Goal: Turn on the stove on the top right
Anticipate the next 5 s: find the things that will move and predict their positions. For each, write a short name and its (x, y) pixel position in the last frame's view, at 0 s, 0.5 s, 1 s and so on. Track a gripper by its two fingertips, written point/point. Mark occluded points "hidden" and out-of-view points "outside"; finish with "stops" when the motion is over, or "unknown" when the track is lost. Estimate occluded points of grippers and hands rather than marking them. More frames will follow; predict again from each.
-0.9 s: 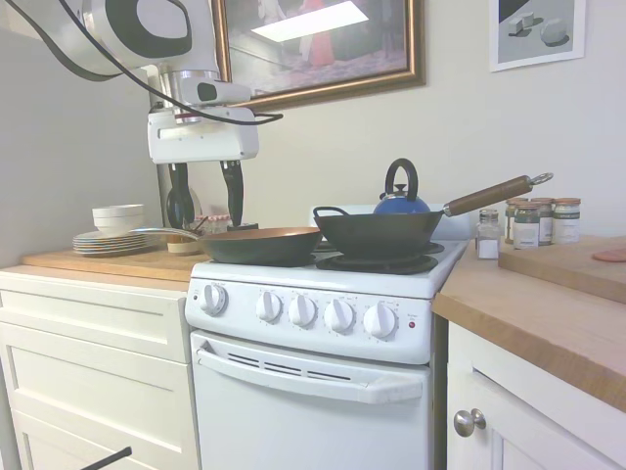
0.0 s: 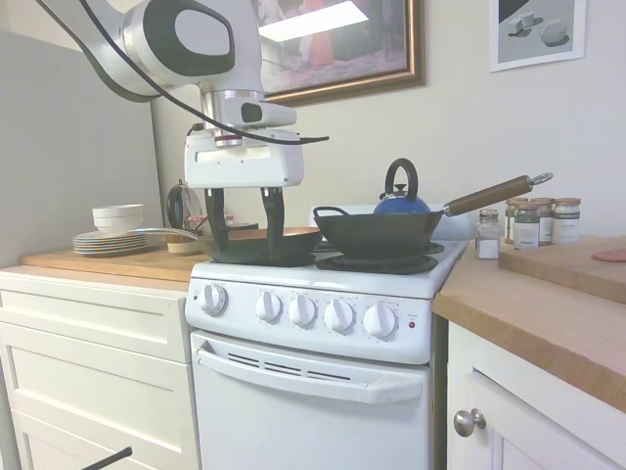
gripper: (274, 256)/(233, 252) (298, 282)/(257, 275) (300, 289)/(270, 284) (298, 292)/(285, 290) (297, 287)/(297, 287) (312, 287)/(312, 287) (329, 295)/(329, 295) (336, 301)/(336, 301) (335, 296)/(335, 296) (326, 299)/(326, 299) (323, 307)/(323, 307)

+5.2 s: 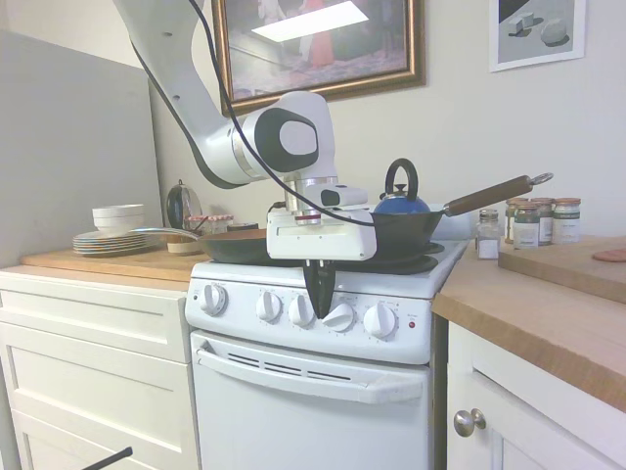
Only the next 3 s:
gripper: (323, 310)/(323, 310) (325, 319)/(325, 319) (327, 321)/(327, 321) (319, 317)/(319, 317) (300, 287)/(300, 287) (285, 280)/(284, 280) (287, 279)/(272, 278)

